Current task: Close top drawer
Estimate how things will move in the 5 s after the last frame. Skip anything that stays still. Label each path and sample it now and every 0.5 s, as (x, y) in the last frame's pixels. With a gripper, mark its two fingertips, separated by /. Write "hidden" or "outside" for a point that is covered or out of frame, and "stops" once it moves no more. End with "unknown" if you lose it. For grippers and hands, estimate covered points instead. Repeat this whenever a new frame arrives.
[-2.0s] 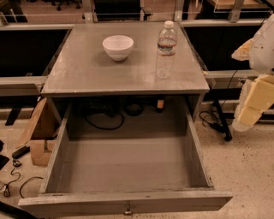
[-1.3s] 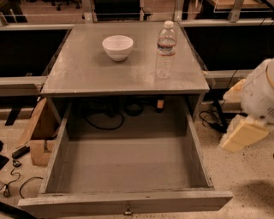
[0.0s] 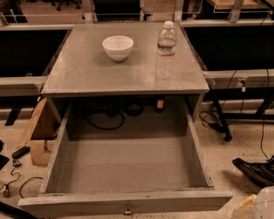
gray wooden drawer: (127, 157) (127, 157) (127, 157) (127, 157) (127, 156) (127, 152) (127, 147) (127, 141) (127, 139) stops
gripper with yellow fingers: (232, 216)/(235, 217) (221, 217)/(224, 217) (205, 217)/(206, 217) (188, 215)/(189, 217) (183, 211)/(183, 217) (177, 204)/(177, 209) (173, 198)/(173, 204) (162, 186)/(162, 191) (158, 184)/(158, 189) (154, 188)/(154, 192) (147, 190)/(147, 195)

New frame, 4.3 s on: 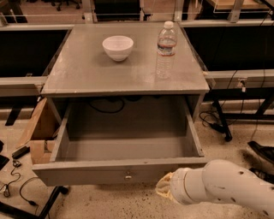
gray wooden drawer: (127, 139) (127, 137) (127, 136) (127, 134) (127, 133) (127, 130) (127, 128) (127, 127) (127, 125) (127, 122) (127, 119)
gripper with yellow fingers: (156, 187)/(156, 191) (149, 189)/(149, 194) (142, 191)/(142, 197) (140, 186)/(140, 191) (139, 183)/(140, 187) (138, 178)/(138, 182) (137, 172)/(137, 176) (137, 173)/(137, 177) (136, 169)/(137, 172) (135, 158)/(135, 162) (134, 152)/(134, 156)

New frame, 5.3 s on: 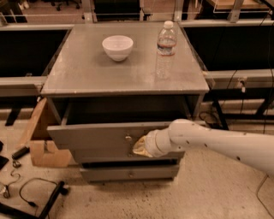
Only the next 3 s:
gray wooden drawer: (127, 118) (127, 115) (127, 115) (127, 114) (127, 110) stops
gripper with yellow fingers: (133, 148)/(134, 152) (133, 146)/(133, 150) (133, 146)/(133, 150) (135, 138)/(134, 163) (138, 127)/(136, 172) (137, 136)/(135, 168) (139, 157)/(139, 168)

